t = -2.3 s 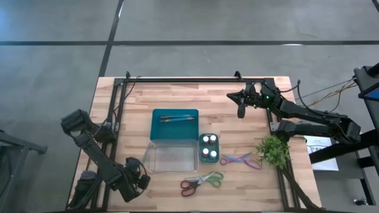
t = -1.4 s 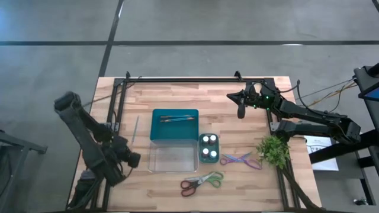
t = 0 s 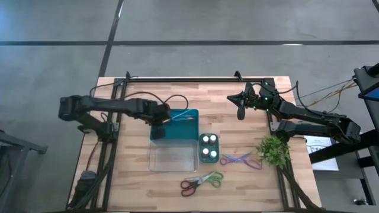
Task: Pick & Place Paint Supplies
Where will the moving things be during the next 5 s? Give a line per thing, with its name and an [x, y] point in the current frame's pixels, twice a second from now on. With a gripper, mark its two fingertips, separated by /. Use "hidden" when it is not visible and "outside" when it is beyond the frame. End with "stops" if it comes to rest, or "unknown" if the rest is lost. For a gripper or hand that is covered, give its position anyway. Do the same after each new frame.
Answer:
blue paintbrush: [178, 115] [177, 120] [179, 124] [179, 121] stops
robot's left gripper: [161, 123]/[161, 123] [161, 121]/[162, 124] [162, 111]/[164, 117] [173, 105]/[174, 113] [166, 116]/[170, 124] [161, 125]/[164, 133] stops
robot's right gripper: [227, 98]/[227, 97] [227, 98]/[227, 97] [226, 101]/[226, 101] [225, 116]/[225, 115] [229, 127]/[229, 126] [233, 150]/[232, 142] [234, 160]/[234, 152] [230, 168]/[229, 160] [226, 170]/[225, 162] [226, 170]/[225, 162] [226, 166]/[226, 164]

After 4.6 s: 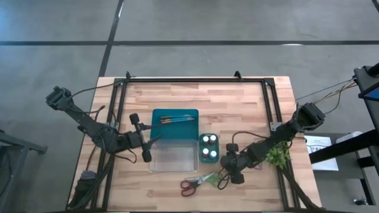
purple scissors: [241, 160] [243, 163] [244, 168] [241, 168] [232, 168] [223, 168] [212, 167] [199, 165] [189, 164] [185, 159] [183, 155]
robot's left gripper: [161, 126]/[164, 135] [161, 126]/[164, 135] [161, 126]/[164, 135] [161, 127]/[164, 135] [161, 127]/[164, 135] [160, 125]/[164, 133] [156, 119]/[160, 126] [144, 118]/[150, 124] stops
robot's right gripper: [226, 170]/[225, 162] [226, 165]/[226, 165] [227, 165]/[227, 165] [226, 165]/[226, 165] [225, 167]/[225, 167] [220, 171]/[220, 170] [208, 171]/[207, 171] [195, 165]/[195, 165] [185, 167]/[185, 167] [185, 163]/[185, 163] [187, 155]/[187, 154]

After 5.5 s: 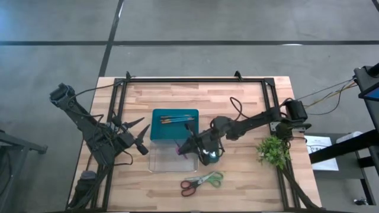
purple scissors: [181, 150] [178, 152] [178, 155] [177, 156] [176, 156] [174, 159] [173, 162] stops
robot's right gripper: [179, 152]/[179, 152] [175, 156]/[175, 156] [175, 159]/[175, 159] [171, 157]/[171, 157] [171, 158]/[170, 155] [173, 159]/[169, 152] [176, 158]/[172, 150] [197, 171]/[192, 163] [219, 198]/[214, 190] [223, 201]/[219, 194] [220, 191]/[218, 185]

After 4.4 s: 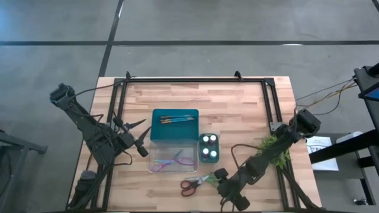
green scissors: [207, 179] [207, 179] [207, 179] [207, 179] [207, 179] [209, 179] [210, 179] [211, 179] [212, 179] [214, 178] [218, 175]
robot's right gripper: [224, 202]/[219, 195] [221, 193]/[217, 186] [220, 189]/[219, 187] [219, 189]/[218, 187] [219, 192]/[217, 187] [219, 192]/[217, 186] [221, 191]/[219, 185] [223, 188]/[222, 186] [223, 188]/[222, 188] [225, 186]/[224, 185] [227, 186]/[227, 185]

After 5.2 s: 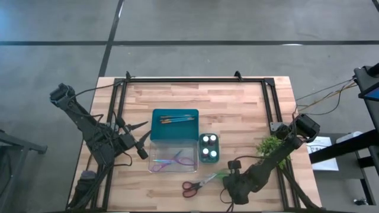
green scissors: [219, 175] [222, 174] [221, 176] [214, 175] [197, 167] [181, 162] [174, 159] [172, 155] [173, 154] [177, 153] [179, 152]
robot's left gripper: [148, 122]/[153, 129] [148, 122]/[153, 129] [148, 122]/[153, 129] [153, 130]/[157, 138] stops
robot's right gripper: [229, 184]/[229, 183] [235, 182]/[235, 181] [237, 186]/[237, 186] [230, 184]/[230, 184] [213, 170]/[213, 170] [194, 165]/[194, 165] [187, 162]/[186, 161] [186, 160]/[185, 159] [187, 160]/[187, 160] [188, 164]/[186, 157] [212, 191]/[209, 184]

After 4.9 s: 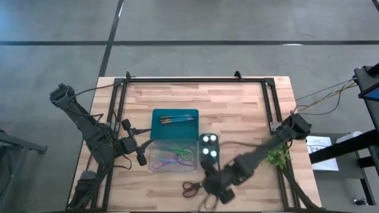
red and black scissors: [197, 186] [197, 186] [197, 186] [197, 186] [198, 186] [198, 186] [198, 186] [211, 201] stops
robot's right gripper: [208, 186]/[204, 179] [209, 196]/[206, 189] [211, 188]/[208, 182] [210, 184]/[208, 178] [211, 185]/[209, 178] [211, 184]/[209, 178] [211, 183]/[209, 176] [218, 192]/[216, 186] [217, 191]/[215, 184] [216, 190]/[214, 184] [216, 189]/[216, 189]

